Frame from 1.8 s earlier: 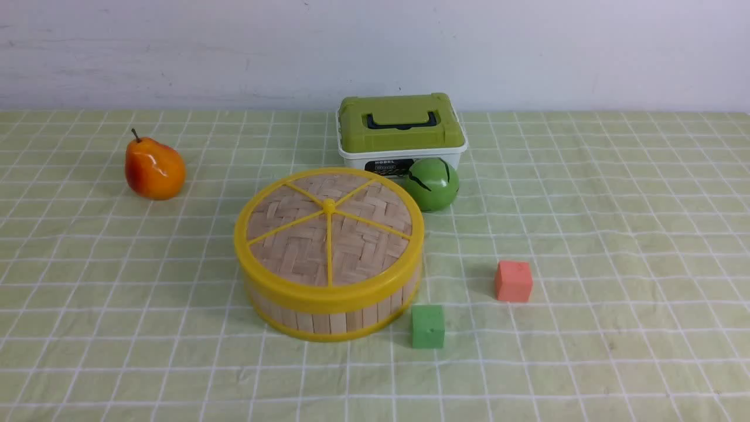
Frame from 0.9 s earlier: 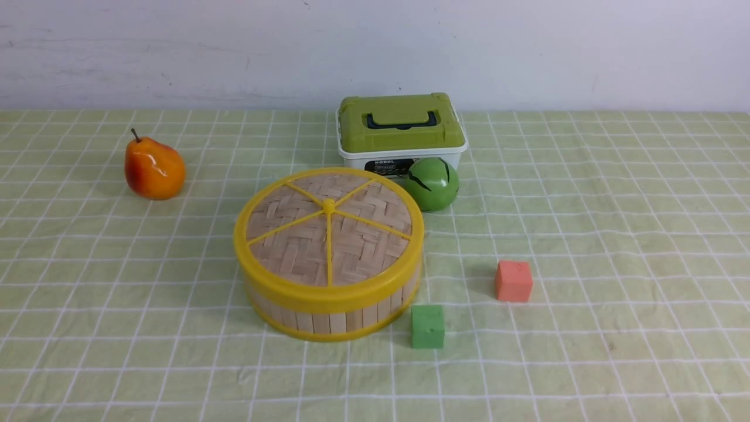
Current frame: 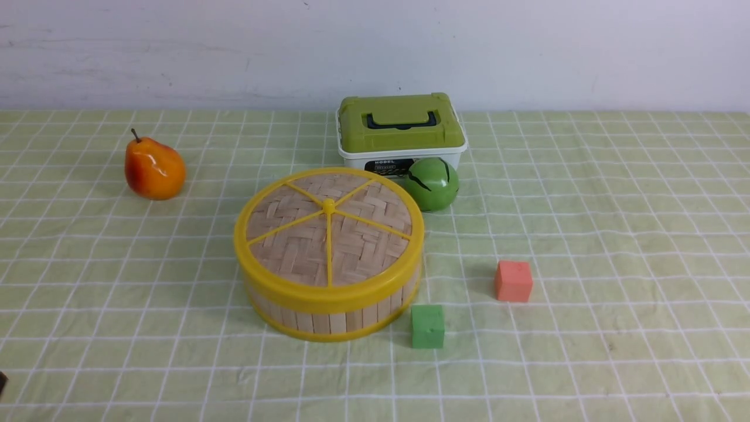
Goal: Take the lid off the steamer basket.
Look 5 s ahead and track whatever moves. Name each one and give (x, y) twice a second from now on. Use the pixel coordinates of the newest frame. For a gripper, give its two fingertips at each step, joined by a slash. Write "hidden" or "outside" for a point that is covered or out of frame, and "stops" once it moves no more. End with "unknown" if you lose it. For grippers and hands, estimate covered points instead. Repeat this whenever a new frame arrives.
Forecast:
woven bamboo lid with yellow rim: (329, 238) (329, 238) (329, 238) (329, 238) (329, 238) (329, 238) (324, 229) (195, 152) (115, 144) (122, 210) (129, 277)
robot's left gripper: outside/(5, 385) outside outside (212, 136)/(212, 136) (327, 178)/(343, 181) (323, 200)/(353, 207) (333, 205)/(343, 207) (235, 50)/(249, 54) (57, 200)/(71, 198) (115, 238)/(136, 232) (19, 59)/(21, 58)

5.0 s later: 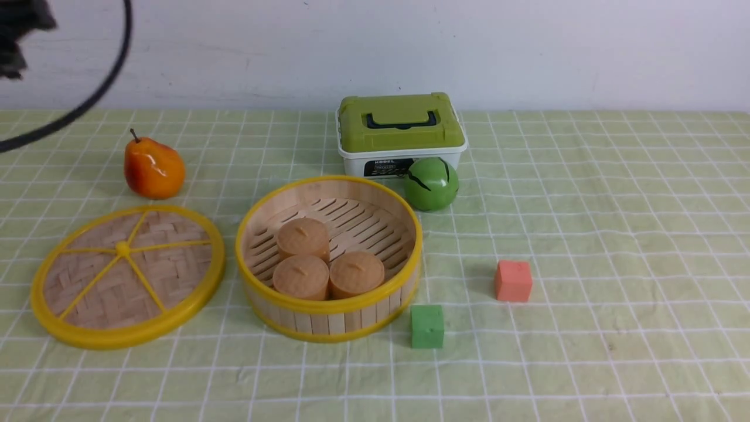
robot's left gripper: (19, 59)/(21, 58) outside outside (37, 396)/(37, 396) outside outside outside stops

